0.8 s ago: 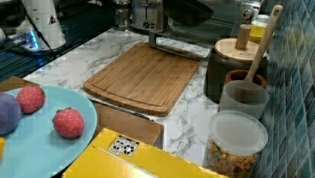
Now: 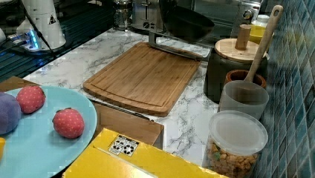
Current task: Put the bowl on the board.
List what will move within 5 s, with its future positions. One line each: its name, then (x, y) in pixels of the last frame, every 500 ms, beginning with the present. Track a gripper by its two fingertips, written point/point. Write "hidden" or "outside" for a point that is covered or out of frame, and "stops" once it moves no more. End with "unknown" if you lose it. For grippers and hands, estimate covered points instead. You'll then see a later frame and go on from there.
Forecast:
black bowl: (188, 24) (157, 47) (135, 64) (130, 69) (131, 72) stops
black robot gripper: (164, 20)/(167, 18) (130, 42)/(134, 41) (108, 59)/(112, 58) (105, 64)/(110, 63) (106, 58)/(123, 57) (105, 56)/(123, 56) (106, 55)/(123, 55) (106, 55)/(123, 55) stops

